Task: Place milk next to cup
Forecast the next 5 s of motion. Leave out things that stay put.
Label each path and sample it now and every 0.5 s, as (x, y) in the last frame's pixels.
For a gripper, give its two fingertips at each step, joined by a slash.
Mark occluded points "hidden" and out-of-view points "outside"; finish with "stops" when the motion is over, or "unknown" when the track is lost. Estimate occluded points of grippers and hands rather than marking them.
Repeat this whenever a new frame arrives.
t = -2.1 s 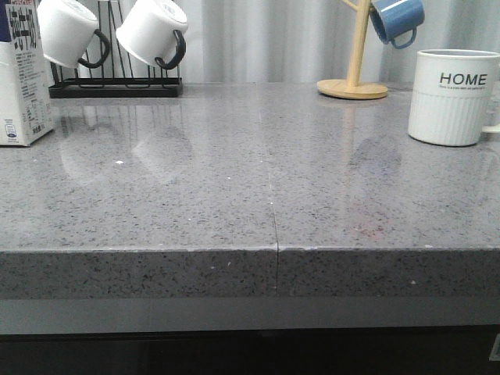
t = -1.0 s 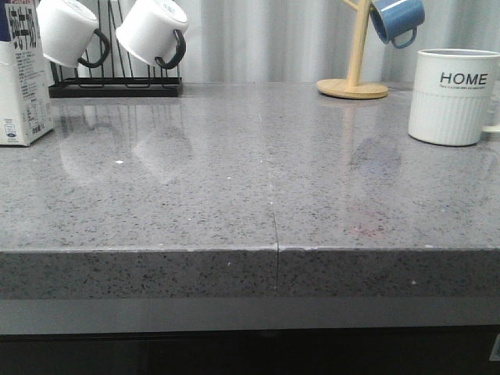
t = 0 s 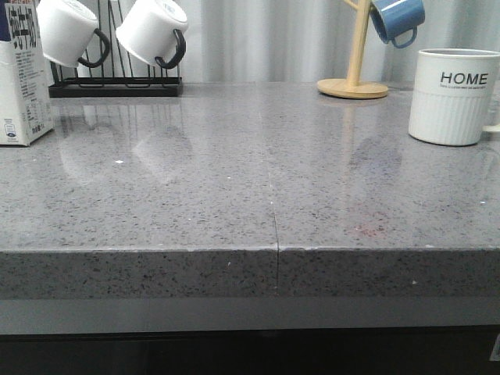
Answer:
white HOME mug: (458, 97) (458, 97) (462, 96) (412, 87) (320, 75) (280, 105) stops
robot's right gripper: outside outside outside outside (361, 82)/(365, 82) (316, 107)/(334, 107) (389, 88)/(410, 89) outside outside outside outside

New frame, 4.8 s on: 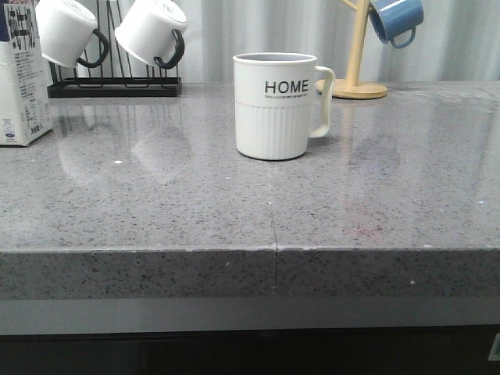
blue and white milk carton: (6, 61) (6, 61) (6, 61) (9, 57) (16, 47) (23, 36) (65, 35) (132, 47) (166, 57) (179, 66) (182, 71)
robot's left gripper: outside outside outside outside/(18, 33) outside/(52, 62) (8, 59)/(49, 56) (59, 18)/(100, 12) (145, 35)/(184, 27) (189, 49)/(226, 41) (200, 63)/(238, 56) (188, 63)/(242, 50)

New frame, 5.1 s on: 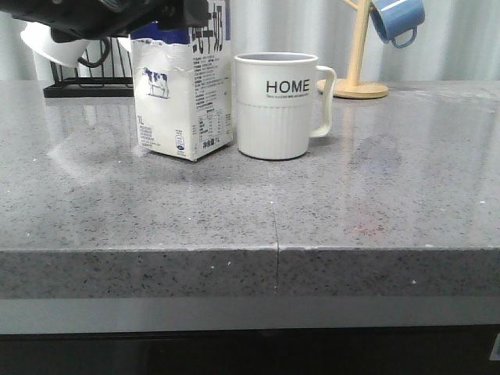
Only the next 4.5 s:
robot's left gripper: (181, 57)/(235, 43) (133, 24)/(180, 10) outside outside outside outside outside stops

